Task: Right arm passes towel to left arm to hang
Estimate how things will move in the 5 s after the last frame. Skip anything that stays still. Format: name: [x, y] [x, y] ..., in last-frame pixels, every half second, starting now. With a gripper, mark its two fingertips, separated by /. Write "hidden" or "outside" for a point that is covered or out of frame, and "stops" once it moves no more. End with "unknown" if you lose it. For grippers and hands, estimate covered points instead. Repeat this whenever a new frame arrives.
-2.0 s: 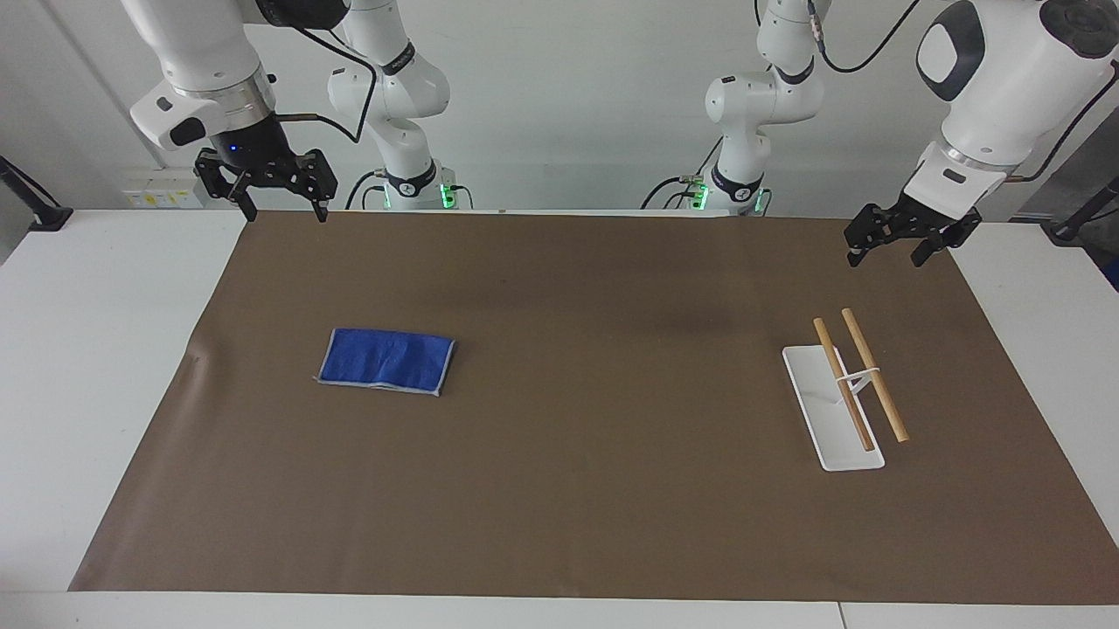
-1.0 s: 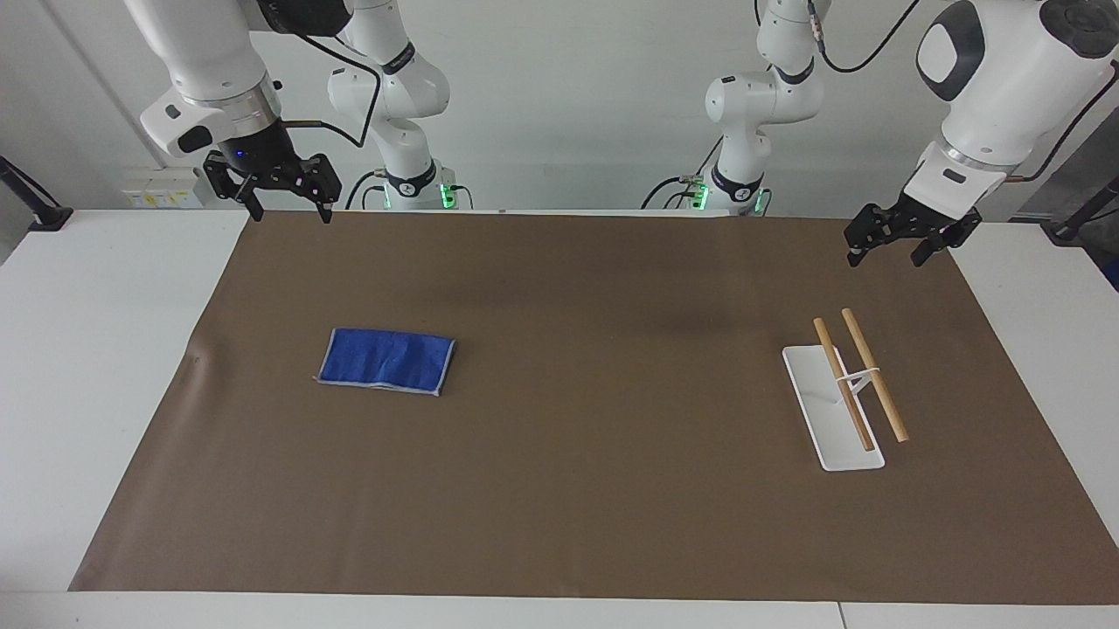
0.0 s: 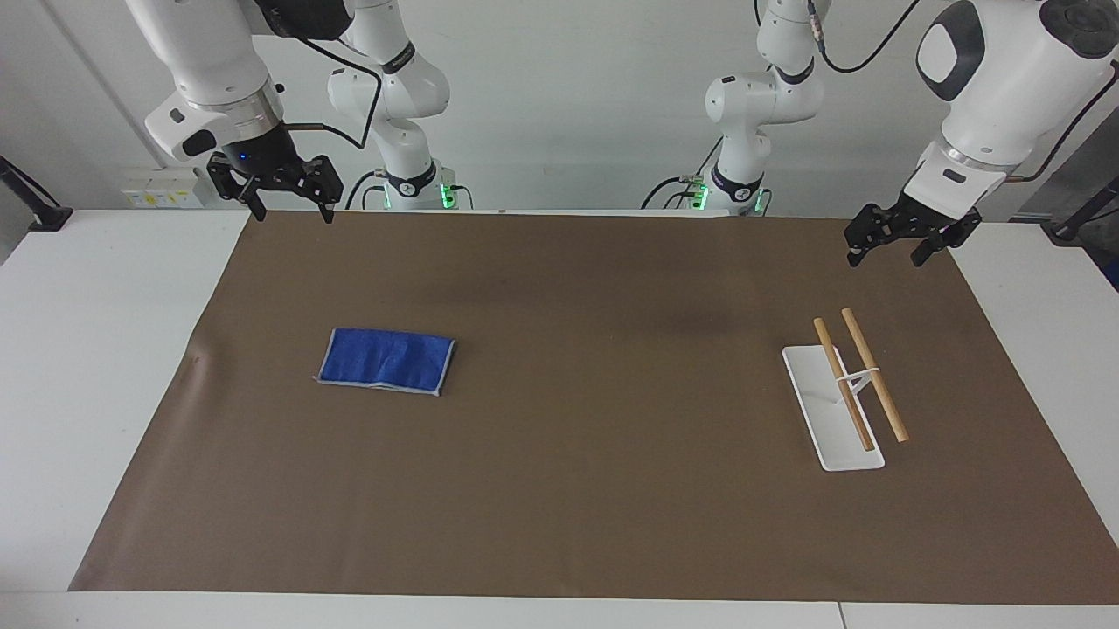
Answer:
blue towel: [386, 360] [386, 360] [386, 360] [386, 360] [386, 360] [386, 360] [386, 360] [387, 360] [394, 366] [413, 356] [432, 335]
robot's right gripper: [264, 216]/[327, 218] [265, 217]/[327, 220] [273, 239]/[334, 240] [308, 320]/[362, 319] [349, 349]/[397, 345] [354, 349]/[400, 345] [355, 353]/[399, 348] [369, 354]/[383, 353] [377, 353]/[380, 353] [392, 333]/[395, 332] [423, 314]/[425, 313]

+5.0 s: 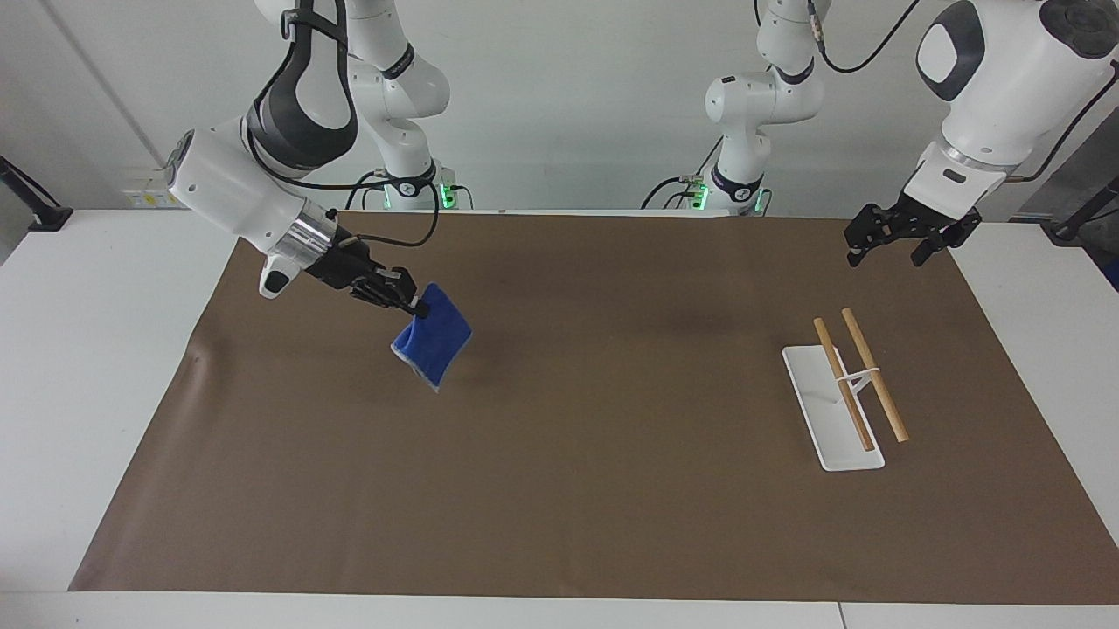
blue towel: [432, 335] [471, 319] [509, 302] [526, 307] [533, 304] [567, 301] [591, 297] [604, 297] [605, 297] [612, 299] [629, 311]
robot's left gripper: [855, 262]/[915, 261] [855, 262]/[915, 261] [855, 262]/[915, 261] [855, 261]/[915, 260] [806, 262]/[850, 254] [696, 284]/[705, 260] [676, 289]/[652, 257] [673, 300]/[642, 270] [650, 314]/[627, 292] [634, 307]/[633, 306] [657, 317]/[657, 316]
robot's right gripper: [423, 314]/[425, 313] [458, 297]/[459, 296] [491, 284]/[492, 285] [510, 289]/[511, 290] [518, 286]/[519, 287] [555, 282]/[555, 284] [574, 283]/[573, 285] [587, 282]/[586, 284] stops

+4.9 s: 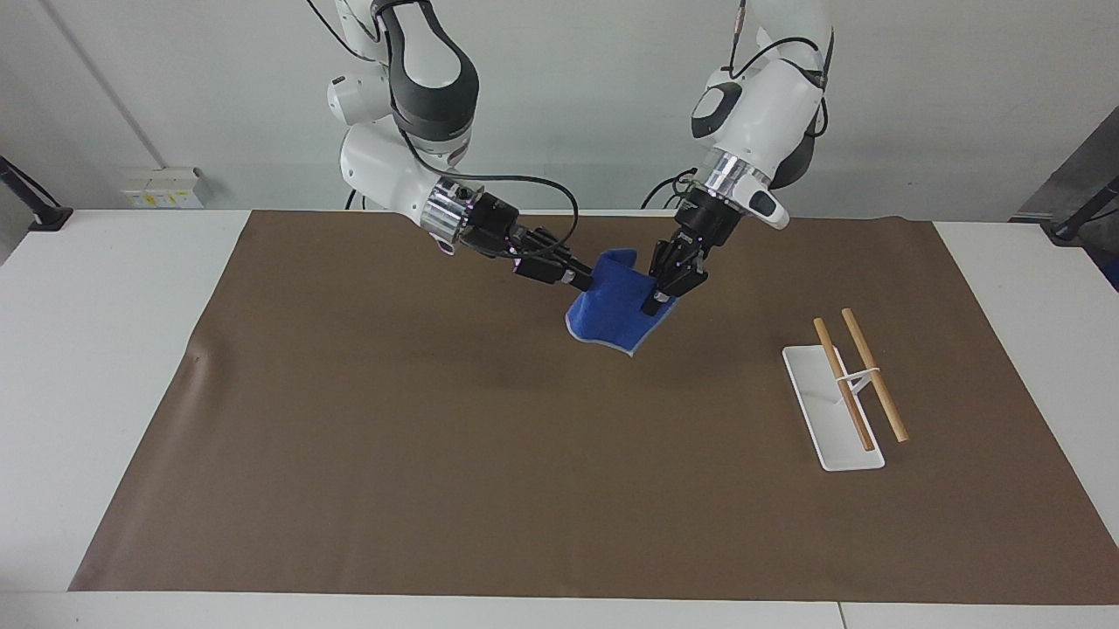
blue towel: [619, 304] [690, 357] [785, 386] [832, 391] [866, 392] [888, 390] [879, 393] [858, 396] stops
robot's left gripper: [650, 314]/[649, 313] [682, 342]/[681, 341] [802, 381]/[801, 381] [867, 393]/[866, 393] [911, 392]/[910, 392] [951, 389]/[950, 389] [930, 385]/[930, 385] [925, 386]/[916, 370] [917, 376]/[930, 354] [944, 330]/[984, 314] [907, 262]/[959, 257]
robot's right gripper: [590, 278]/[589, 285] [529, 297]/[549, 309] [425, 326]/[468, 334] [340, 294]/[394, 300] [295, 242]/[353, 246] [288, 241]/[347, 245] [271, 240]/[333, 244] stops

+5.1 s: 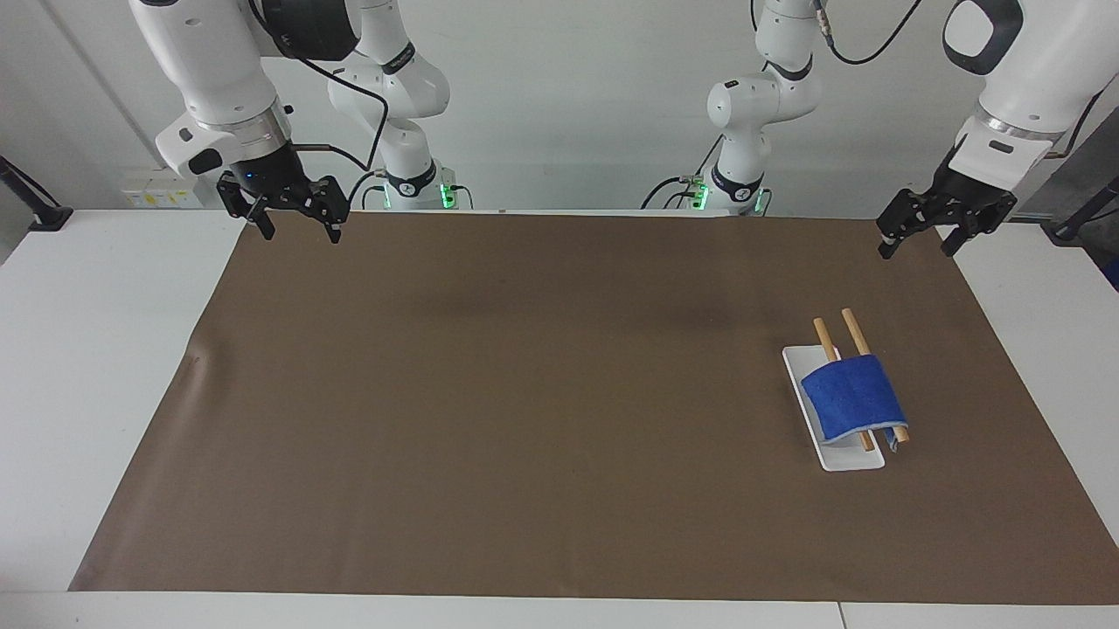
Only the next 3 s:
robot's left gripper: [888, 254]/[946, 251] [871, 255]/[930, 253] [856, 255]/[916, 256] [856, 262]/[915, 262] [865, 267]/[926, 266] [866, 267]/[927, 266] [875, 267]/[936, 265]

